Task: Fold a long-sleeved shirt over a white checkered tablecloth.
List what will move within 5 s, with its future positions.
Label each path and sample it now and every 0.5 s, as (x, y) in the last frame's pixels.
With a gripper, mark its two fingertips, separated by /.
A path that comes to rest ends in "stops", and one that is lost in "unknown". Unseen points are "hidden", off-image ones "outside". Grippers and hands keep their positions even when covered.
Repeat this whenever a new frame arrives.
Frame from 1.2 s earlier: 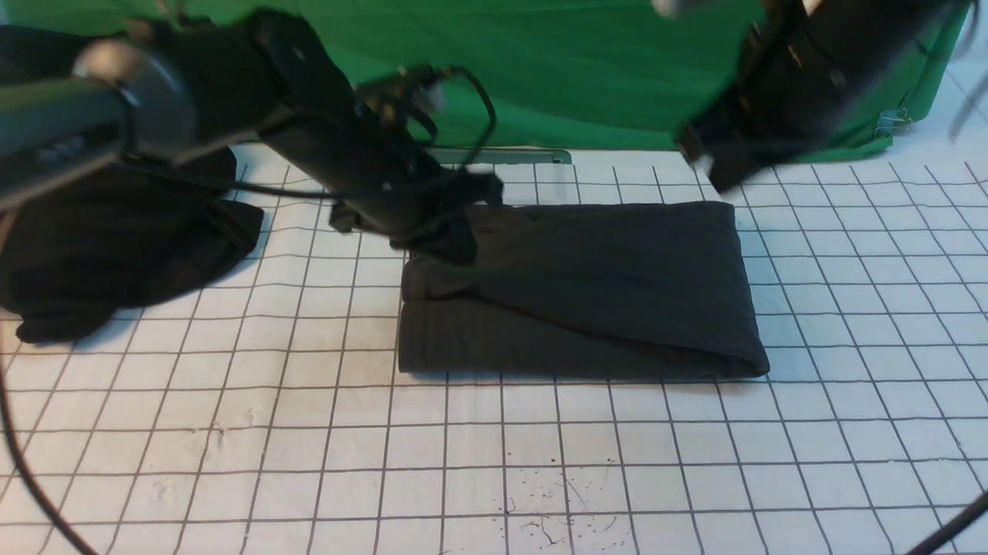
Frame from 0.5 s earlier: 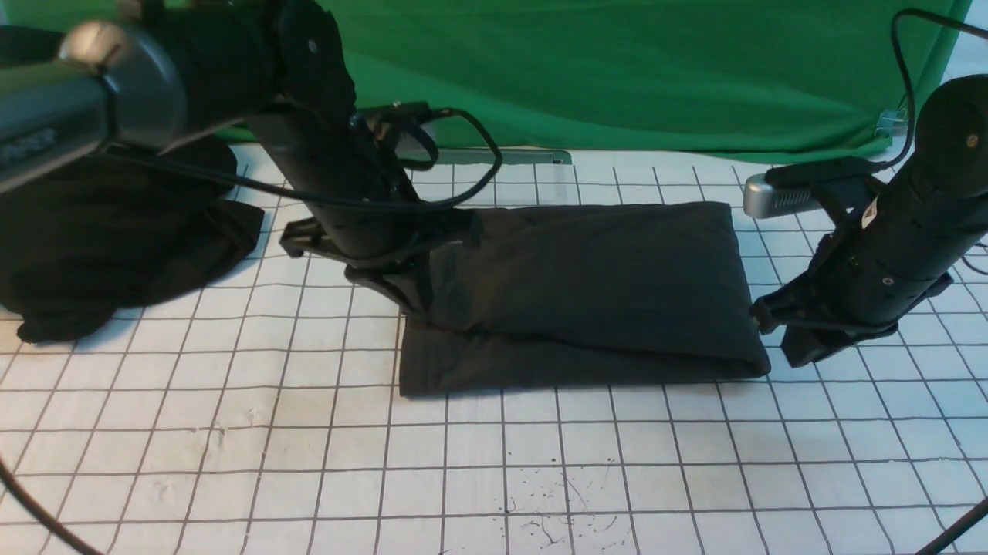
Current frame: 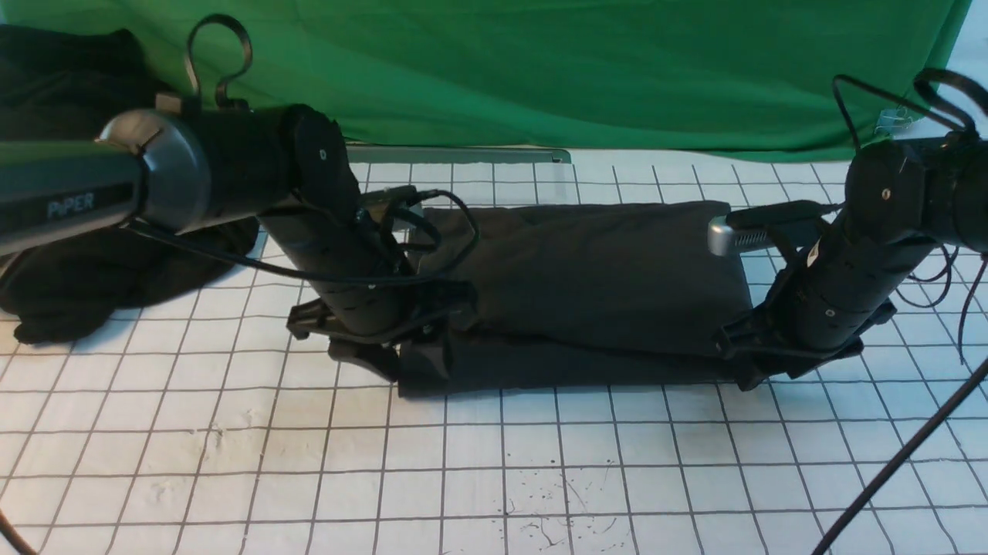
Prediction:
folded dark long-sleeved shirt: (582, 293) (595, 307) (612, 383) (616, 401) stops
robot's left gripper: (400, 374)/(444, 369) (426, 378)/(430, 377) (416, 468)/(420, 468) (419, 484)/(432, 485) (368, 426)/(440, 434) (383, 400)/(417, 404) (399, 392)/(408, 394) (383, 386)/(393, 387) (386, 377)/(398, 379) (341, 356)/(354, 359) (99, 277)/(99, 277)
robot's right gripper: (737, 380)/(780, 373) (753, 378)/(755, 378) (816, 491)/(819, 491) (808, 504)/(826, 501) (893, 390)/(938, 379) outside outside outside outside outside outside

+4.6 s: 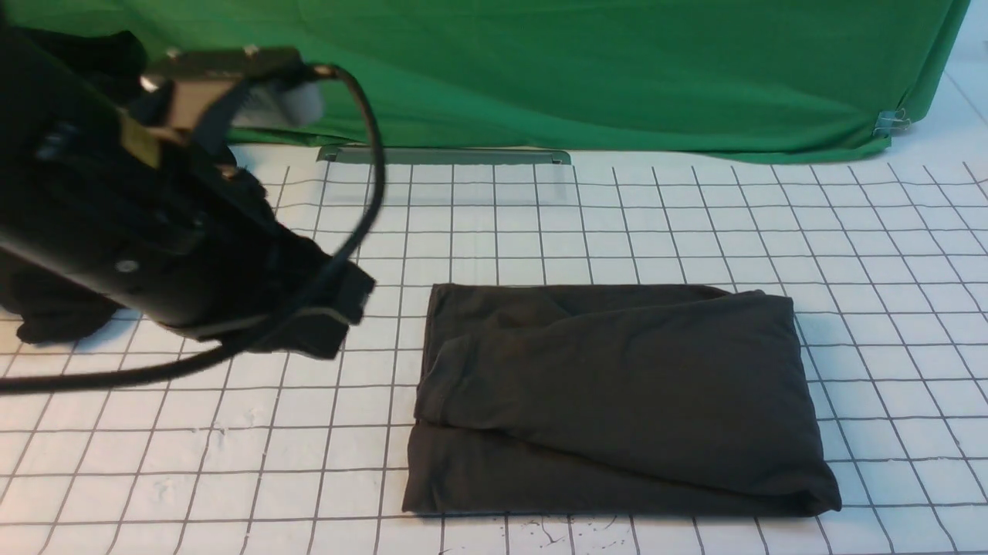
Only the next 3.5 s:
robot's left gripper: (314, 333)/(325, 335) (36, 268)/(36, 268) (40, 389)/(40, 389) (66, 416)/(66, 416) (11, 411)/(11, 411) outside stops

